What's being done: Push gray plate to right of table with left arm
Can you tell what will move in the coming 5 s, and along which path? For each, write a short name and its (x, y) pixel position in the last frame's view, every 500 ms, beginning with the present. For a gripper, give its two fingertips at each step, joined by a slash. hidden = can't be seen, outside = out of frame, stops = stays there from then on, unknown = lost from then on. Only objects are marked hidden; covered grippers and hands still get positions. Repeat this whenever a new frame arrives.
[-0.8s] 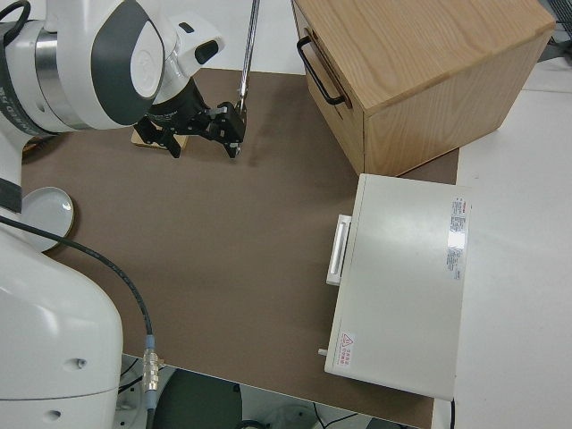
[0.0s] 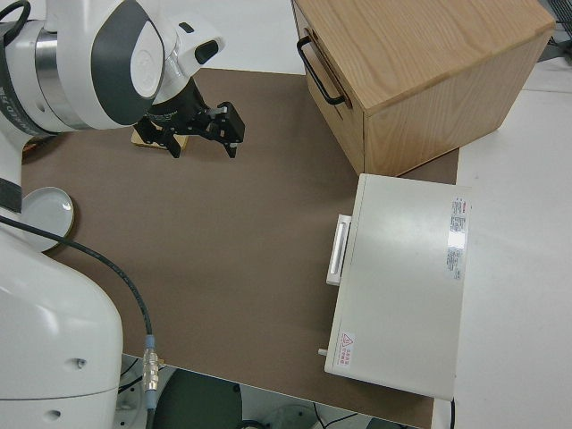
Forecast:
gray plate: (43, 220) (43, 220) (43, 220) (43, 220) (43, 220) (43, 220) (43, 220) (43, 220) (43, 220) (70, 224) (113, 229)
left gripper: outside outside outside outside outside outside (4, 224)/(27, 222) (10, 224)/(24, 222) (17, 223)/(21, 222) (44, 227)/(47, 225) (84, 233)/(87, 231)

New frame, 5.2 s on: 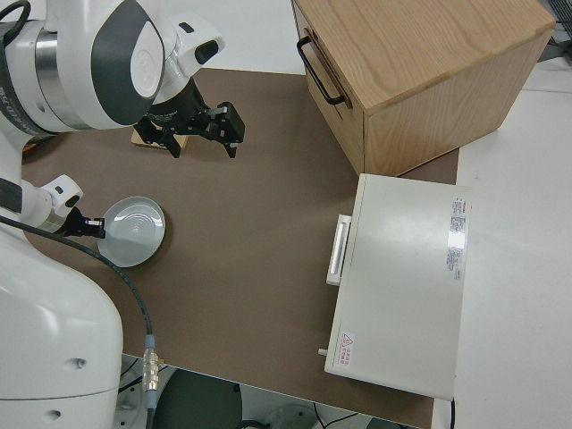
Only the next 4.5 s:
gray plate: (131, 231) (170, 238) (209, 245) stops
left gripper: (102, 236)/(105, 234) (139, 244)/(142, 242) (176, 251)/(179, 249) (162, 247)/(181, 244) (147, 242)/(180, 237) (126, 225)/(162, 222) (92, 213)/(129, 210) (39, 193)/(76, 190) (4, 180)/(39, 177) outside

